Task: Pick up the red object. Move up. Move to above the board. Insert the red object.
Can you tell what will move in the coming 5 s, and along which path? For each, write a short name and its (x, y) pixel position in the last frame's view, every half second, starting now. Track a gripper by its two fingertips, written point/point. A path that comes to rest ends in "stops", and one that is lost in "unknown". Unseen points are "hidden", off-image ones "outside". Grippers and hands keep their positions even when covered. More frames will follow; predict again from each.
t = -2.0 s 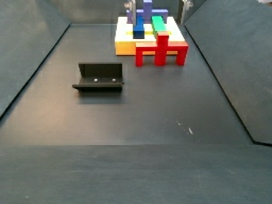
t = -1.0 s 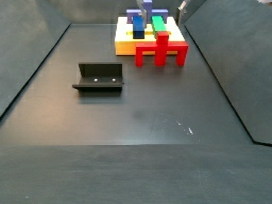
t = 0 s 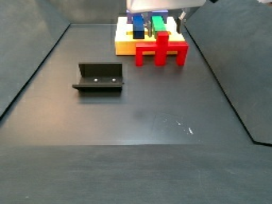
red three-legged block: (162, 49) (162, 49) (162, 49) (162, 49) (162, 49) (162, 49) (163, 49) (162, 49) (161, 49) (161, 41) (167, 6)
gripper: (150, 35)/(177, 32) (150, 38)/(176, 35) (150, 39)/(177, 36) (149, 38)/(177, 35) (149, 39)/(177, 37) (149, 41)/(176, 40) (157, 40)/(169, 40) (155, 41)/(167, 41) (155, 41)/(167, 40) (155, 30)/(168, 30) outside

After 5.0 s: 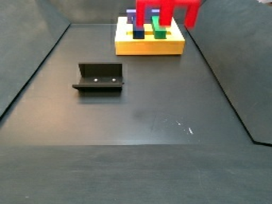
red three-legged block: (167, 6) hidden hidden hidden (151, 2) (148, 7) (149, 10) (150, 13) (150, 17) (150, 19) (150, 19)
gripper: outside outside outside outside outside outside outside (143, 1)/(155, 1) (144, 6)/(155, 6) (144, 8)/(156, 8) (144, 9)/(155, 8)

